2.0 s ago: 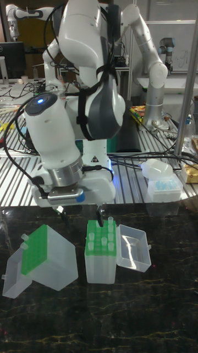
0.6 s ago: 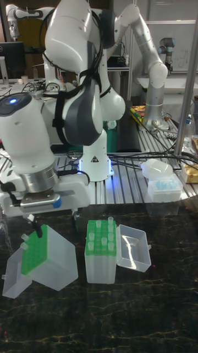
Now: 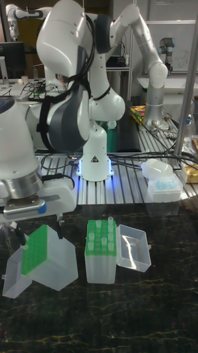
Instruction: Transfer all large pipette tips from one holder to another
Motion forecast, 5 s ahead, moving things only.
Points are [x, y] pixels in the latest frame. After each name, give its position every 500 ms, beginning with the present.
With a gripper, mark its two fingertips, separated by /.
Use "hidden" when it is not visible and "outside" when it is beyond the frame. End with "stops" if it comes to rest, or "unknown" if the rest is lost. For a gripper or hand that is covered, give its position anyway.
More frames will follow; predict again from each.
robot gripper: [24, 244]/[61, 238] [19, 245]/[57, 240] [15, 246]/[52, 242] [10, 246]/[47, 244] [4, 246]/[41, 246] [3, 245]/[39, 247] [1, 245]/[37, 248] [0, 245]/[35, 248] [4, 242]/[39, 245] [8, 238]/[44, 243] [10, 236]/[46, 241]

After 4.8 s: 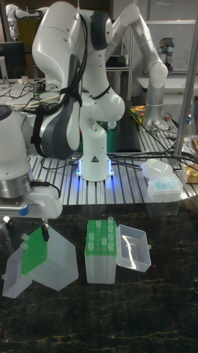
clear pipette tip box with green rack: [42, 261] [41, 261] [40, 261] [40, 261] [40, 261] [43, 260] [46, 259] [47, 259] [46, 259] [43, 260] [40, 262]
robot gripper: [10, 236]/[46, 241] [10, 235]/[45, 241] [8, 236]/[43, 242] [4, 240]/[38, 246] [1, 244]/[33, 250] [3, 244]/[37, 250] [10, 241]/[44, 248] [19, 235]/[52, 242] [27, 230]/[58, 238] [32, 228]/[62, 235] [36, 226]/[65, 233]

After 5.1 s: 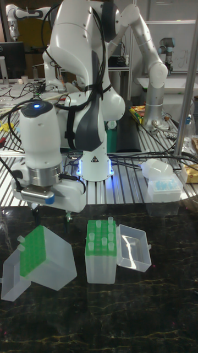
robot gripper: [37, 225]/[66, 233] [38, 222]/[66, 230] [35, 220]/[64, 228] [20, 224]/[50, 230] [5, 228]/[36, 233] [1, 236]/[28, 240] [0, 244]/[21, 248] [0, 250]/[15, 254] stops

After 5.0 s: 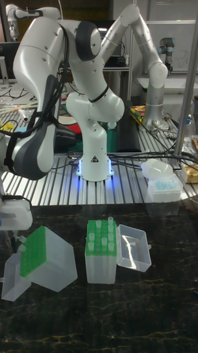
robot gripper: [0, 250]/[15, 253] [0, 248]/[19, 250] [2, 241]/[27, 244] [5, 235]/[35, 238] [5, 232]/[37, 235] [2, 233]/[35, 235] [1, 238]/[25, 240] [0, 243]/[15, 246] [0, 246]/[16, 248] [0, 249]/[16, 250] [2, 246]/[23, 247]

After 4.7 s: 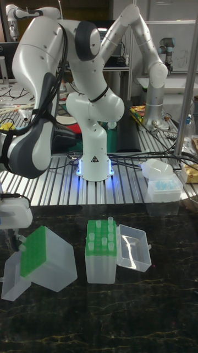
clear pipette tip box with green rack: [41, 262] [44, 260] [47, 259] [50, 258] stops
robot gripper: [0, 250]/[17, 251] [4, 243]/[28, 245] [8, 236]/[39, 238] [12, 233]/[45, 235] [16, 230]/[48, 233] [20, 226]/[51, 231] [25, 222]/[56, 229] [33, 220]/[62, 228] [37, 218]/[65, 227] stops

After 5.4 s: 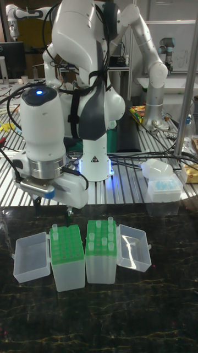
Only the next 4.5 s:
robot gripper: [37, 217]/[67, 227] [47, 216]/[77, 225] [56, 215]/[86, 224] [63, 214]/[93, 223] [67, 217]/[95, 228] [71, 220]/[96, 233] [74, 222]/[98, 238] [74, 223]/[98, 240] [75, 225]/[97, 243] [75, 226]/[97, 244]

